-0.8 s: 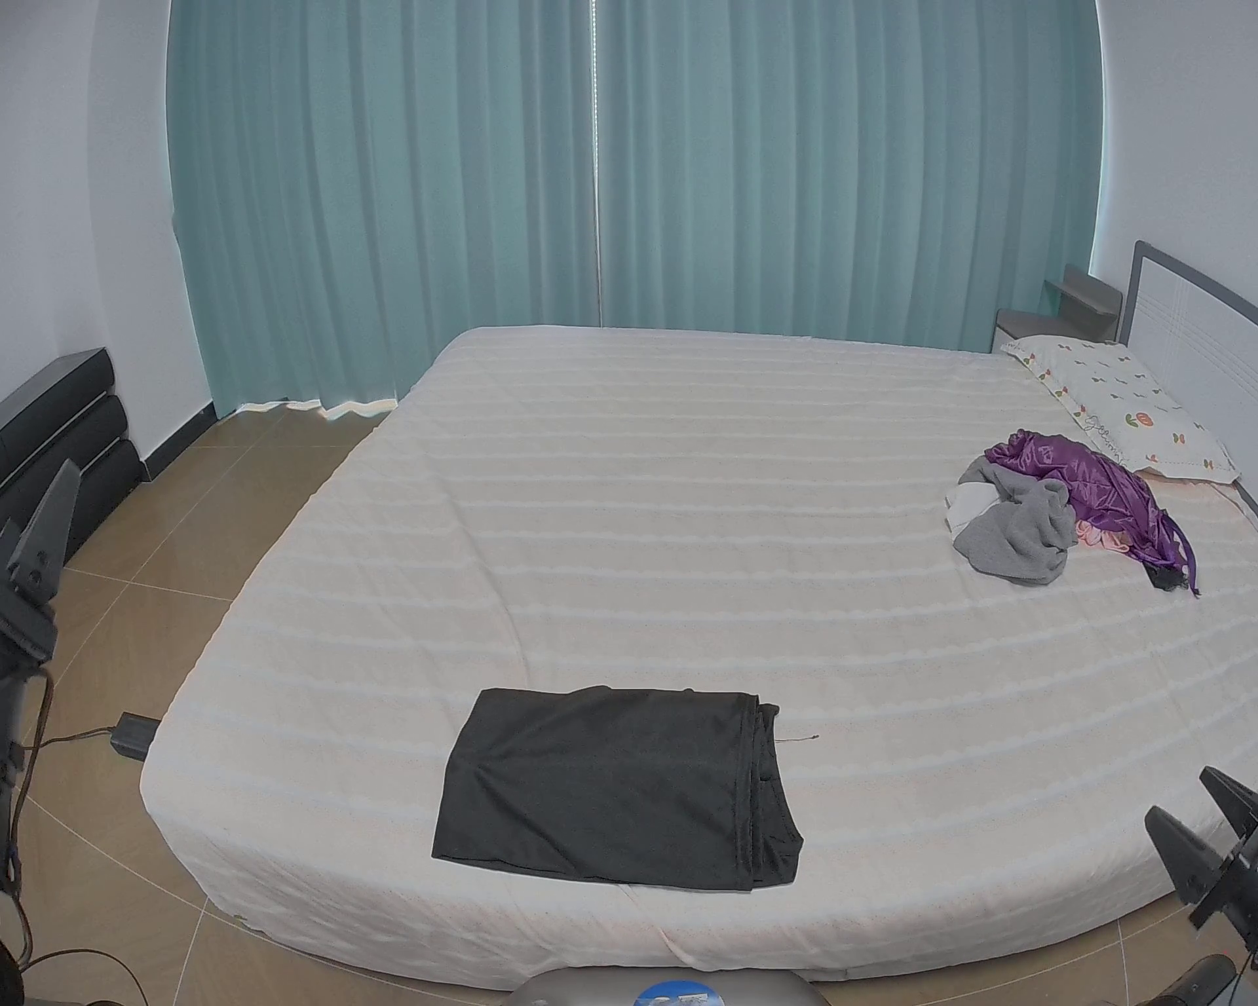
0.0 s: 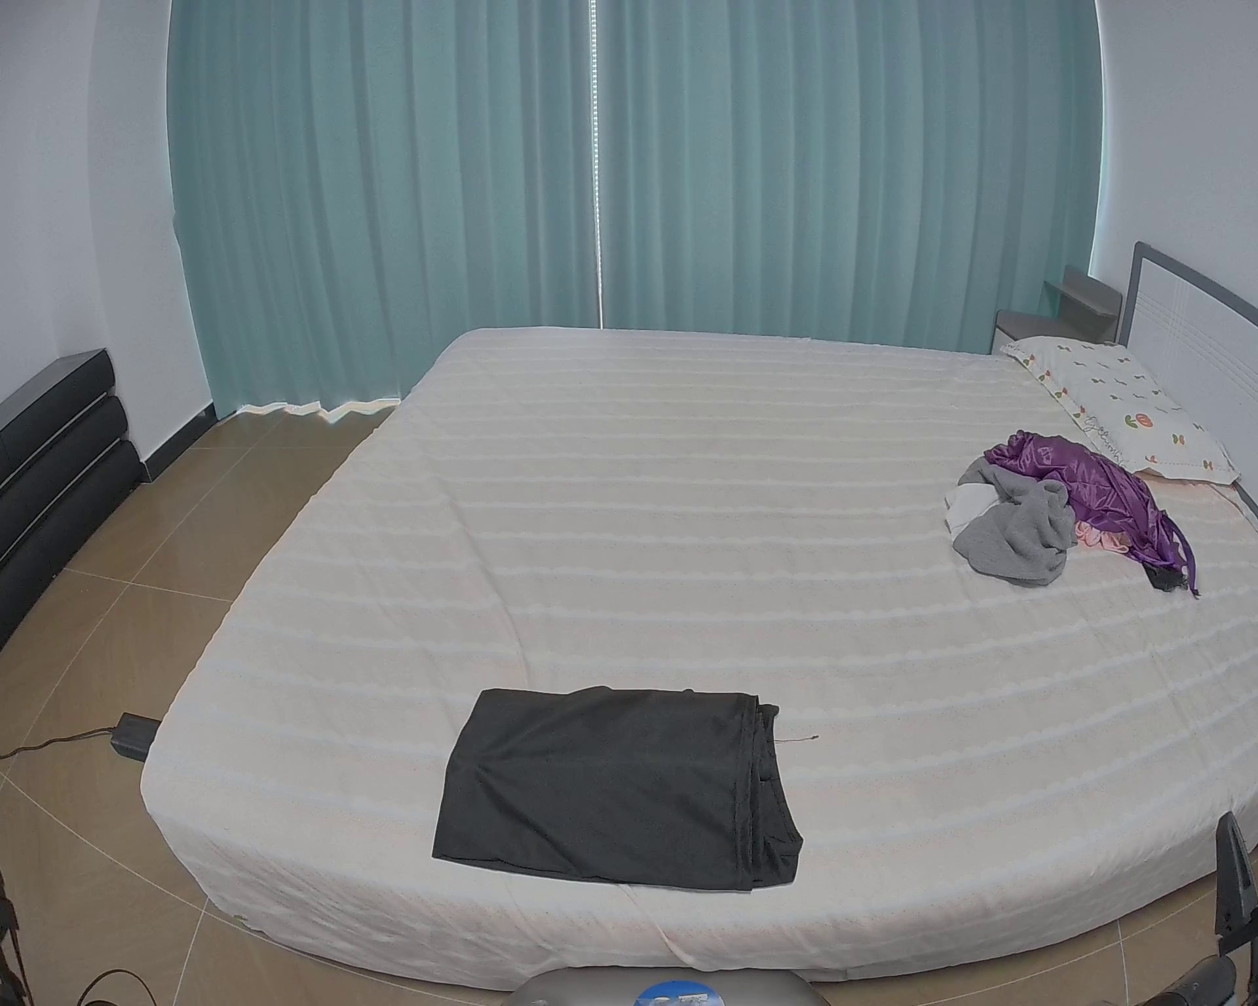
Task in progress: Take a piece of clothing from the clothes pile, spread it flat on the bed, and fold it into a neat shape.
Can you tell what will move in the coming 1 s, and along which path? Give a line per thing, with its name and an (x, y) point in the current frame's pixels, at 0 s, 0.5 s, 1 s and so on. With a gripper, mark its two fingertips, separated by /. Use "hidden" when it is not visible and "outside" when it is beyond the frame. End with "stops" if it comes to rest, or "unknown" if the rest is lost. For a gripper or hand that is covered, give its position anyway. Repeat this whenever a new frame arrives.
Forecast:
robot's left gripper: outside (16, 799)/(98, 843) (56, 826)/(144, 882)
robot's right gripper: (1225, 811)/outside (1189, 839)/(1257, 783) (1176, 851)/(1244, 808)

